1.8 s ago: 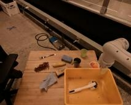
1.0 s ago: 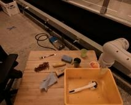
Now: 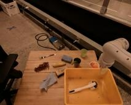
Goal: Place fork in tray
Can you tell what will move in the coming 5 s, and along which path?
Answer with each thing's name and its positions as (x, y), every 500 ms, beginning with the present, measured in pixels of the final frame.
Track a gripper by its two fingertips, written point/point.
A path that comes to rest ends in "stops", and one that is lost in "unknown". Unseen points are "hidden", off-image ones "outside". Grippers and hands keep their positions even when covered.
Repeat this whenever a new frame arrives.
robot's right gripper: (101, 75)/(98, 63) (100, 74)/(98, 61) (88, 63)/(85, 51) (85, 62)/(82, 50) (83, 60)/(81, 48) (69, 58)/(66, 47) (59, 56)/(56, 46) (60, 56)/(57, 46) (55, 55)/(52, 46) (50, 56)/(46, 48) (50, 57)/(46, 48)

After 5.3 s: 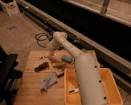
robot's right gripper: (49, 57)/(46, 49) (49, 58)/(45, 50) (49, 60)/(45, 52) (49, 60)/(45, 53) (50, 60)/(46, 52) (48, 58)/(47, 56) (48, 58)/(48, 57) (49, 57)/(46, 51) (50, 59)/(46, 49) (50, 59)/(47, 50) (50, 60)/(47, 52)

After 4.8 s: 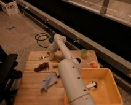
silver metal fork: (48, 56) (48, 56) (48, 56) (48, 57) (47, 57) (47, 57) (47, 57) (47, 57) (46, 57) (46, 54) (49, 51)
robot's right gripper: (50, 60)/(46, 51) (49, 59)/(47, 54) (49, 56)/(48, 56) (49, 57)/(48, 57) (49, 57)/(48, 57) (49, 57)/(48, 57) (49, 57)/(48, 57) (48, 57)/(48, 57) (46, 56)/(45, 55) (45, 55)/(45, 54) (47, 51)/(46, 50)

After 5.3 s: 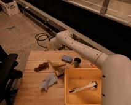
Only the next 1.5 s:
silver metal fork: (50, 48) (58, 47) (64, 49) (64, 49)
robot's right gripper: (49, 49)/(48, 48) (57, 49)/(57, 49) (62, 50)/(62, 50) (62, 50)/(62, 50)

